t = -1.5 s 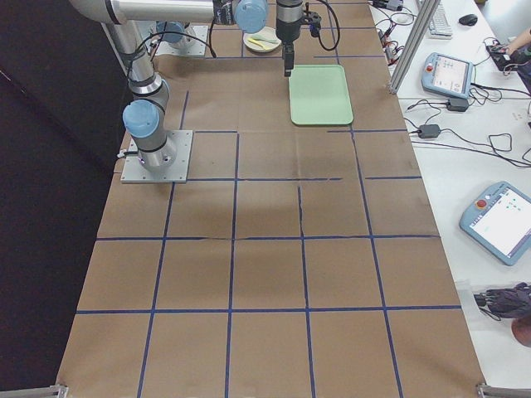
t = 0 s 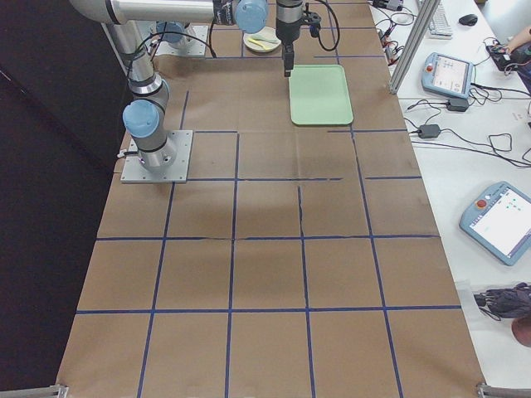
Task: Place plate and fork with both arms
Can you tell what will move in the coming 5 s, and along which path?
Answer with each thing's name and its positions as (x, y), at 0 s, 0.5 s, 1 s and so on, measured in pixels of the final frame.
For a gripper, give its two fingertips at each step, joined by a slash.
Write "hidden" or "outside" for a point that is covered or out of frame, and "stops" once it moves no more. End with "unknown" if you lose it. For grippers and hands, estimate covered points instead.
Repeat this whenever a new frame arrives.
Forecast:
white round plate: (262, 40) (262, 40) (262, 40) (262, 40) (262, 40) (262, 40) (263, 39) (263, 39) (271, 41) (278, 43) (297, 52)
yellow plastic fork: (262, 43) (262, 43) (262, 43) (262, 43) (262, 43) (262, 43) (263, 43) (263, 42) (271, 44) (279, 46) (298, 57)
pale green spoon: (264, 38) (264, 38) (264, 38) (264, 38) (264, 38) (264, 38) (264, 38) (265, 37) (272, 39) (280, 41) (298, 51)
robot's left gripper: outside outside outside/(265, 2) (275, 5)/(268, 11) (278, 17)/(271, 21) (276, 27)/(270, 29) (272, 31)/(269, 31) (271, 31)/(271, 31) (273, 29)/(273, 29) (281, 32)/(281, 32) (299, 39)/(299, 39)

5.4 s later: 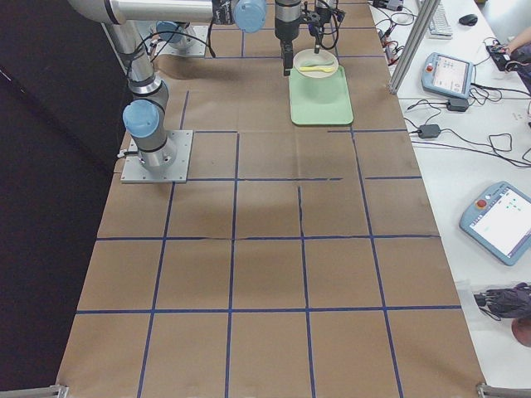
white round plate: (316, 63) (318, 71) (320, 80) (322, 87) stops
yellow plastic fork: (317, 69) (319, 77) (322, 85) (324, 92) stops
pale green spoon: (317, 63) (319, 71) (321, 79) (323, 86) stops
robot's left gripper: (316, 54)/(316, 54) (326, 69)/(326, 69) (323, 74)/(323, 74) (321, 75)/(321, 75) (319, 57)/(320, 61) (306, 14)/(306, 22) outside outside stops
robot's right gripper: (285, 59)/(286, 75) (285, 59)/(286, 75) (285, 59)/(286, 75) (284, 59)/(286, 75) (284, 58)/(286, 75) (285, 57)/(287, 73) (285, 57)/(287, 73) (291, 57)/(293, 73) (307, 51)/(311, 66) (316, 60)/(319, 74) (316, 71)/(318, 83)

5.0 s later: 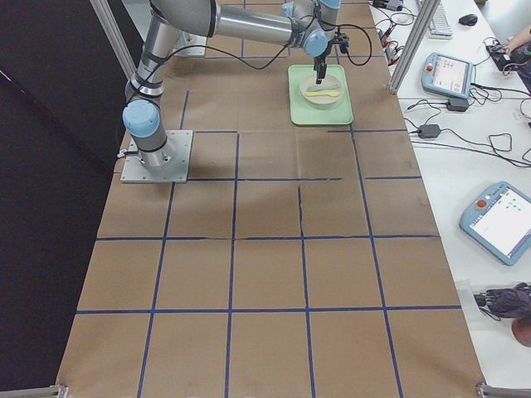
robot's right gripper: (316, 70)/(318, 83) (317, 77)/(319, 88) (320, 82)/(321, 90) (322, 86)/(323, 93) (322, 89)/(324, 95) (322, 90)/(323, 96) (321, 92)/(323, 98) (322, 92)/(323, 96) (323, 93)/(323, 95) (323, 92)/(324, 94) (324, 88)/(324, 90)

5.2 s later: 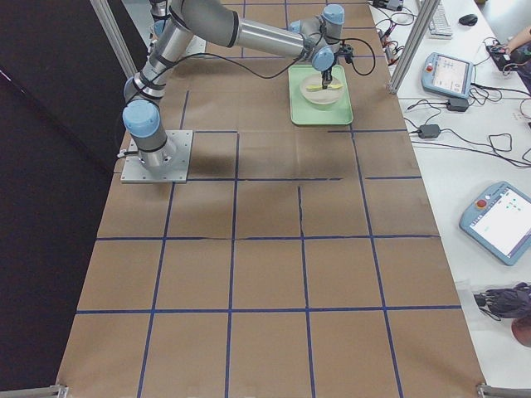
yellow plastic fork: (324, 87) (325, 96) (326, 106) (327, 115) stops
robot's right gripper: (324, 86)/(325, 88) (328, 93)/(328, 95) (330, 107)/(330, 110) (325, 114)/(326, 116) (325, 116)/(325, 118) (326, 112)/(327, 120) (325, 97)/(328, 112) (319, 85)/(321, 99) (304, 67)/(306, 83) (287, 59)/(288, 75) (273, 58)/(272, 74)

